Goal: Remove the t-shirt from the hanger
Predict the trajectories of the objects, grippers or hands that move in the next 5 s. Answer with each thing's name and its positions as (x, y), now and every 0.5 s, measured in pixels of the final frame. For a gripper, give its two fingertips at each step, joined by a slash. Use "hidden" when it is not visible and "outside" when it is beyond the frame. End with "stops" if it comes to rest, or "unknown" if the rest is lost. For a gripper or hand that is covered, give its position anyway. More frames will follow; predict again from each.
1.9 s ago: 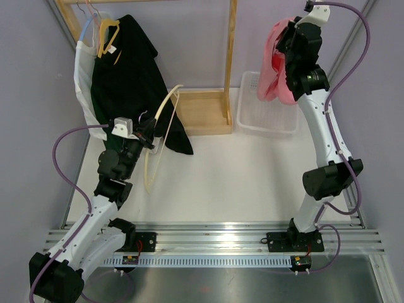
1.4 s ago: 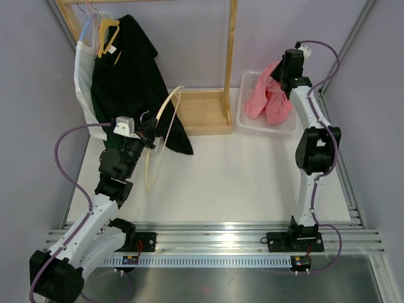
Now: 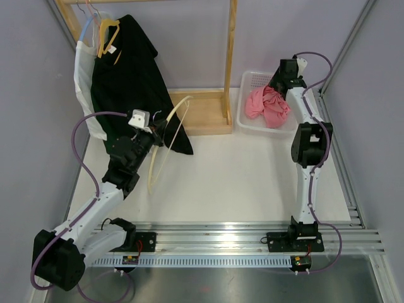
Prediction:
cream hanger: (167, 139) (168, 139) (169, 122) (171, 105) (171, 106) (162, 131) (159, 144) (160, 153) (158, 157) stops
robot's left gripper: (166, 120)/(167, 120) (169, 119)/(170, 119) (174, 97)/(174, 97) (178, 69)/(178, 70) (178, 76)/(179, 76) (167, 102)/(167, 102) (172, 124)/(172, 124) (173, 127)/(173, 127) (173, 131)/(174, 131) stops
robot's right gripper: (273, 85)/(285, 91) (268, 85)/(286, 92) (261, 88)/(279, 94) (252, 84)/(269, 88) (223, 98)/(237, 92) (208, 121)/(221, 105) (201, 126)/(213, 105) (196, 133)/(205, 111) (190, 137)/(196, 118) (183, 134)/(186, 125) (179, 135)/(179, 135)

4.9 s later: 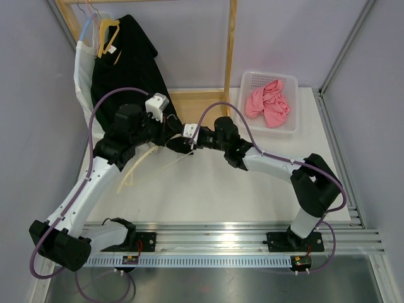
cream hanger: (158, 159) (159, 158) (163, 158) (166, 159) (166, 158) (166, 157) (165, 156) (164, 155) (161, 148) (160, 125) (167, 76)
robot's left gripper: (176, 132)/(176, 132) (173, 130)/(179, 133) (170, 132)/(182, 142) (173, 141)/(180, 148) (173, 139)/(177, 142) (175, 140)/(178, 143) (175, 140)/(177, 142) (174, 140)/(175, 141) (169, 135)/(170, 137) (158, 107)/(160, 109) (163, 57)/(166, 58)
robot's right gripper: (180, 135)/(180, 132) (181, 135)/(181, 135) (190, 136)/(190, 136) (194, 136)/(194, 136) (195, 135)/(195, 135) (195, 135)/(195, 135) (194, 138)/(197, 131) (191, 144)/(198, 121) (191, 136)/(203, 113) (223, 100)/(246, 91) (243, 91)/(267, 89)

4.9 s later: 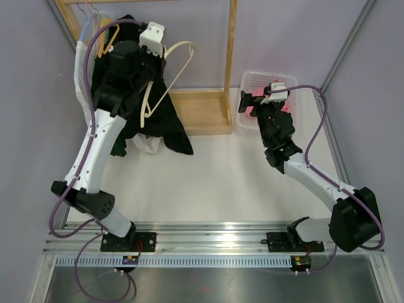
cream hanger: (167, 78) (174, 58) (175, 43) (182, 37) (180, 35) (181, 35) (185, 37) (189, 40) (196, 44) (206, 46) (216, 48)
robot's left gripper: (162, 60)/(165, 61) (168, 43)/(170, 43) (167, 26)/(169, 27) (173, 23)/(176, 23) (169, 18)/(172, 18) (172, 20)/(174, 21) (178, 25)/(180, 25) (179, 27)/(182, 27) (189, 29)/(192, 30) (198, 30)/(201, 31) (205, 30)/(207, 31)
robot's right gripper: (243, 91)/(268, 89) (243, 92)/(268, 90) (242, 91)/(267, 89) (243, 93)/(267, 90) (240, 94)/(264, 90) (239, 96)/(263, 91) (234, 87)/(258, 82) (229, 73)/(250, 70) (224, 72)/(240, 70) (226, 72)/(232, 71) (222, 74)/(233, 72)

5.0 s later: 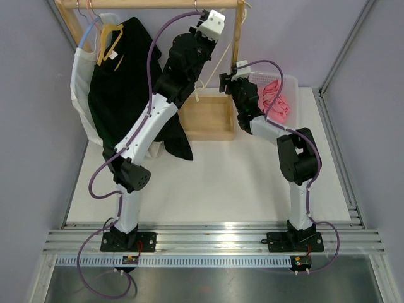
robot's left gripper: (206, 31)/(208, 32) (208, 30)/(218, 35) (207, 30)/(219, 35) (210, 30)/(215, 33) (220, 33)/(227, 37) (202, 30)/(225, 42) (119, 27)/(153, 37) (110, 49)/(136, 54) (109, 53)/(134, 57) (98, 46)/(125, 51) (99, 39)/(119, 42)
robot's right gripper: (220, 75)/(234, 72) (219, 76)/(237, 72) (221, 83)/(240, 78) (228, 84)/(249, 79) (230, 86)/(251, 81) (235, 90)/(257, 85) (236, 94)/(259, 88) (230, 99)/(252, 93) (229, 100)/(250, 93) stops

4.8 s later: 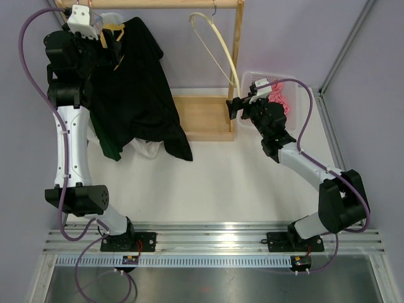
cream hanger: (217, 49) (218, 50) (214, 52) (209, 52) (207, 50) (205, 49) (206, 49) (204, 49) (205, 49) (208, 49) (209, 49)
yellow hanger: (112, 45) (112, 45) (112, 45) (112, 45) (111, 44) (115, 43) (122, 44) (122, 44) (121, 44) (120, 43) (118, 37)
robot's left gripper: (96, 39)/(119, 42) (98, 40)/(117, 41) (99, 40)/(113, 41) (102, 40)/(108, 40) (104, 39)/(105, 39) (109, 36)/(110, 36) (111, 35)/(120, 36) (115, 37)/(123, 38) (115, 38)/(122, 38) (117, 37)/(118, 37) (116, 31)/(117, 31)

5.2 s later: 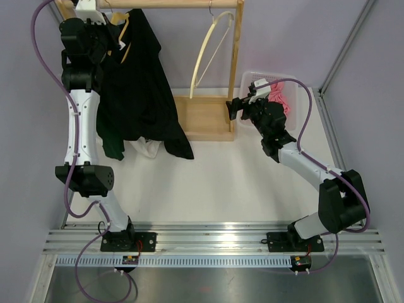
black t-shirt: (140, 87) (139, 93) (139, 118) (146, 140) (152, 153) (153, 154) (153, 155) (153, 159) (158, 159) (160, 159) (163, 159)
yellow hanger: (118, 35) (119, 45) (122, 80) (134, 114) (141, 133) (143, 134) (146, 136) (152, 140) (159, 144) (162, 147) (164, 147)
robot's left gripper: (115, 26)/(116, 26) (117, 37)/(117, 37) (120, 74)/(120, 75) (134, 122)/(135, 123) (141, 131)/(142, 131) (142, 130)/(143, 131) (145, 131)/(146, 132) (153, 136)/(154, 136) (160, 143)/(160, 143) (161, 146)/(162, 147) (162, 148)/(162, 148)
robot's right gripper: (227, 102)/(248, 94) (225, 101)/(246, 93) (224, 103)/(244, 95) (224, 109)/(243, 104) (210, 120)/(225, 115) (177, 129)/(190, 121) (163, 131)/(176, 123) (173, 123)/(174, 123) (188, 120)/(188, 120) (199, 120)/(199, 120) (207, 118)/(207, 118)

